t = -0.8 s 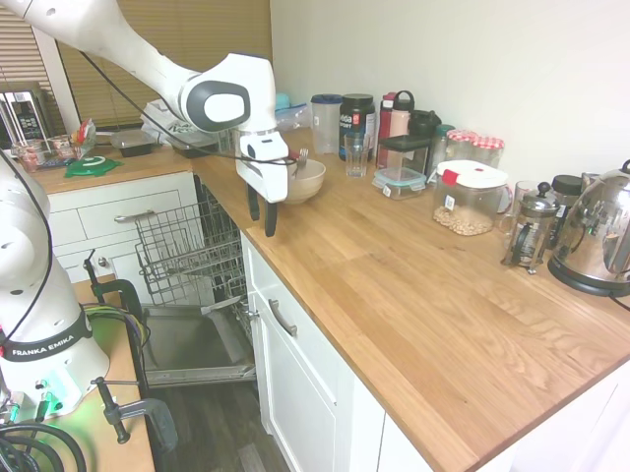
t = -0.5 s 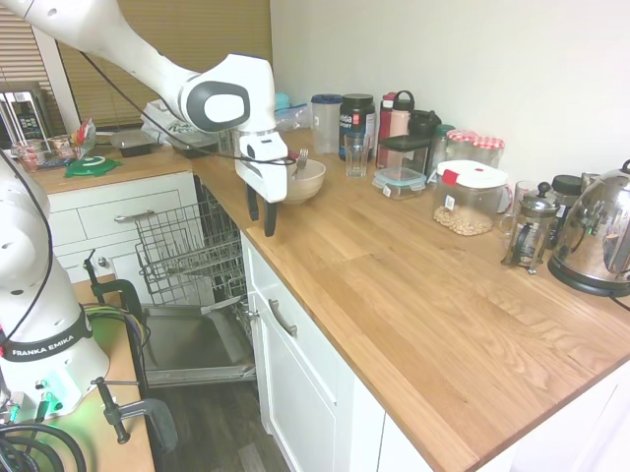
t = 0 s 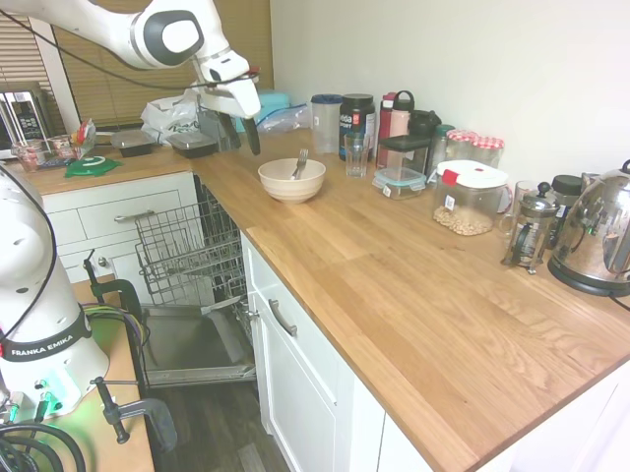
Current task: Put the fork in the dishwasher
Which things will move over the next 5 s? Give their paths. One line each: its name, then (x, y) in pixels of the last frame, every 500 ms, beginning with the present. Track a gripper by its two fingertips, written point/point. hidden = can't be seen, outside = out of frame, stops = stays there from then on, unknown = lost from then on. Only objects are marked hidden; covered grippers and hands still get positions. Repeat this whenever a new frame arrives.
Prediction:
silver metal fork: (297, 170) (297, 170) (297, 170) (297, 170) (297, 172) (295, 165) (263, 153) (166, 172) (171, 196) (176, 220) (179, 235)
robot gripper: (237, 147)/(257, 154) (257, 158)/(276, 163) (277, 168)/(296, 171) (294, 176)/(310, 178) (295, 179)/(306, 179) (295, 171)/(302, 171) (265, 155)/(271, 156) (167, 175)/(173, 172) (171, 198)/(177, 197) (175, 221)/(182, 222) (177, 235)/(185, 237)

